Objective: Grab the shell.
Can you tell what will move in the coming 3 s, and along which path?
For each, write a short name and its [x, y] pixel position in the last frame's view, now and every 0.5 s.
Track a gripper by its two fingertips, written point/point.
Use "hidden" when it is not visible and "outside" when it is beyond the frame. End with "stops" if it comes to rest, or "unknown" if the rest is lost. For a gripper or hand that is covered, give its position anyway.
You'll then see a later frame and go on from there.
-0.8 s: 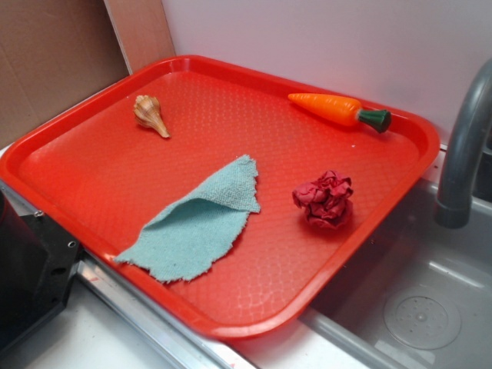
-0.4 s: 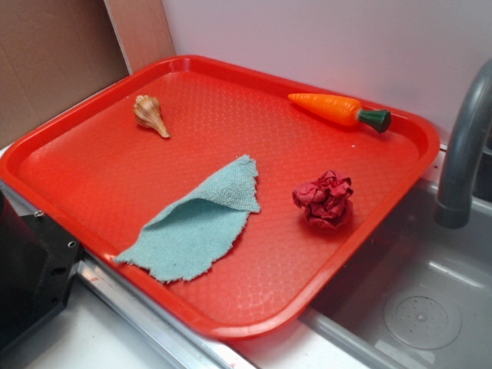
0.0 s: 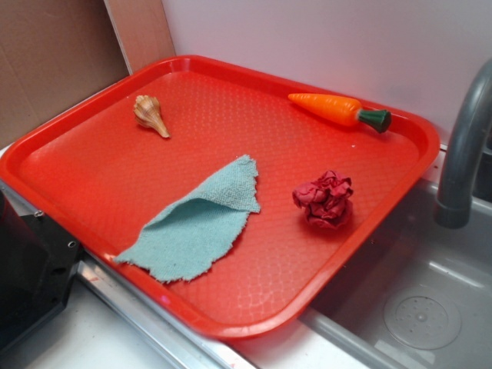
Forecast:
tan spiral seashell: [150, 115] [150, 115] [150, 115] [150, 115] [154, 99] [159, 79] [165, 59]
robot's right gripper: outside [55, 32]/[116, 13] [94, 69]/[149, 47] [118, 97]/[167, 78] [133, 118]/[174, 104] [143, 109]/[179, 97] [161, 79]/[201, 78]

